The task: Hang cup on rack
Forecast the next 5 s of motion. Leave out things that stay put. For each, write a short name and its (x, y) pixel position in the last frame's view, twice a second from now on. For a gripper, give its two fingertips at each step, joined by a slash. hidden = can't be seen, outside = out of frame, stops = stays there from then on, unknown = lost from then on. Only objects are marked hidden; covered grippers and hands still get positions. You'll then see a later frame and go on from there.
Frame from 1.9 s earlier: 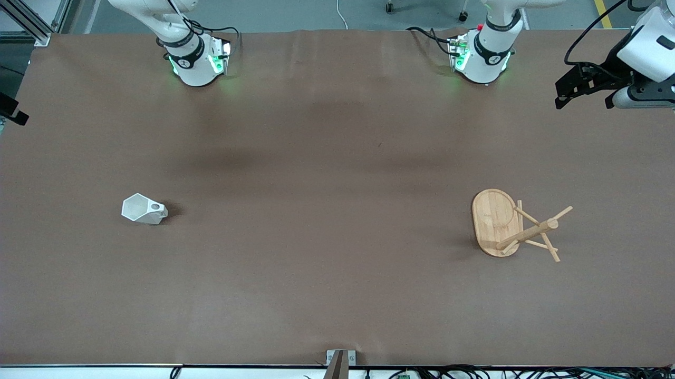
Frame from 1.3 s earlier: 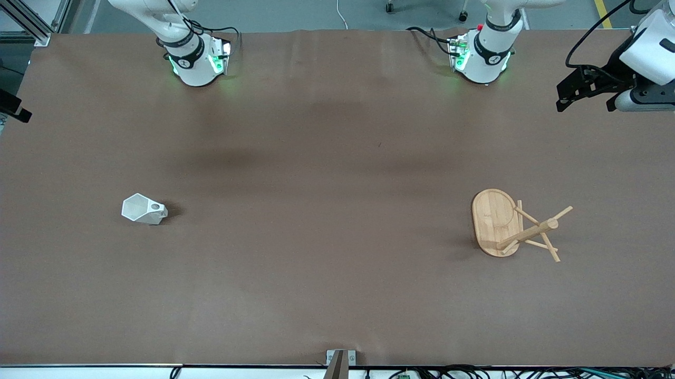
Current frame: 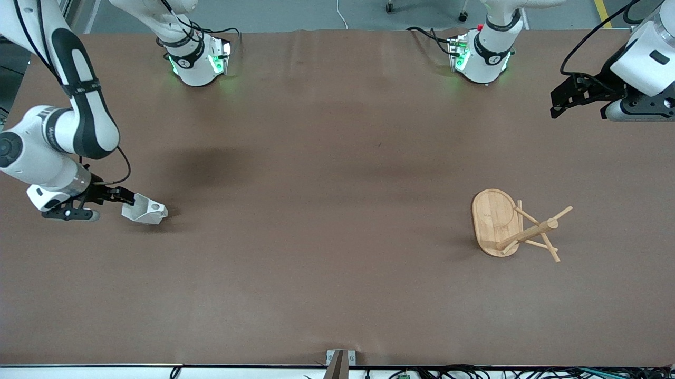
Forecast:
white faceted cup: (143, 210) (143, 210) (143, 210) (144, 209) (162, 195) (182, 180) (255, 163) (288, 145) (315, 129) (332, 119) (339, 112)
robot's left gripper: (554, 114)/(600, 115) (557, 107)/(603, 107) (557, 106)/(603, 106) (559, 102)/(606, 102) (560, 100)/(607, 99) (560, 95)/(607, 95) (561, 94)/(607, 93) (540, 91)/(587, 94) (429, 70)/(468, 92) (370, 63)/(394, 96) (367, 70)/(382, 107)
robot's right gripper: (101, 201)/(130, 202) (116, 208)/(140, 208) (126, 211)/(136, 211) (131, 212)/(132, 212) (120, 202)/(122, 202) (175, 185)/(176, 185) (249, 169)/(250, 169) (282, 151)/(283, 151) (313, 133)/(313, 132) (333, 121)/(333, 120) (338, 115)/(338, 115)

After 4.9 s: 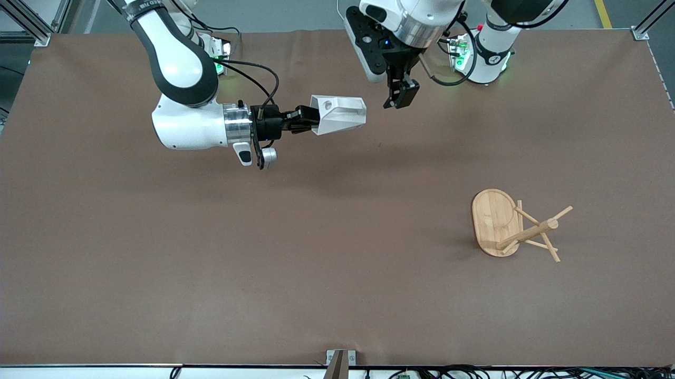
white faceted cup: (337, 114) (342, 108) (342, 107) (342, 106) (343, 105) (343, 104) (343, 104) (347, 108) (364, 122) (424, 150) (470, 181)
robot's left gripper: (370, 69)/(387, 105) (362, 79)/(374, 117) (355, 77)/(365, 114) (347, 77)/(356, 114) (347, 82)/(356, 119) (349, 89)/(357, 117) (349, 88)/(357, 116) (353, 91)/(360, 118) (370, 103)/(385, 129) (422, 126)/(447, 147) (467, 159)/(494, 172)
robot's right gripper: (336, 117)/(337, 117) (340, 113)/(340, 112) (342, 112)/(342, 111) (343, 110)/(344, 109) (344, 110)/(344, 110) (344, 108)/(344, 107) (343, 108)/(347, 100) (304, 129)/(320, 114) (215, 152)/(242, 144) (93, 165)/(132, 169) (7, 120)/(50, 129)

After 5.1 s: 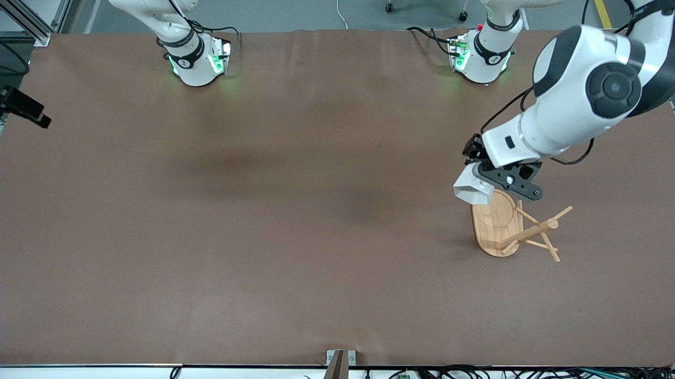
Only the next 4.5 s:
white faceted cup: (476, 184) (484, 195) (485, 201) (490, 206) (499, 212) (511, 218) (514, 224) stops
robot's left gripper: (469, 163)/(495, 175) (480, 176)/(505, 188) (479, 182)/(502, 194) (482, 186)/(504, 199) (490, 192)/(514, 203) (504, 199)/(527, 211) (506, 201)/(537, 216) (510, 177)/(545, 185) (543, 137)/(586, 144) (563, 122)/(611, 124)
robot's right gripper: (3, 114)/(46, 123) outside/(30, 115) stops

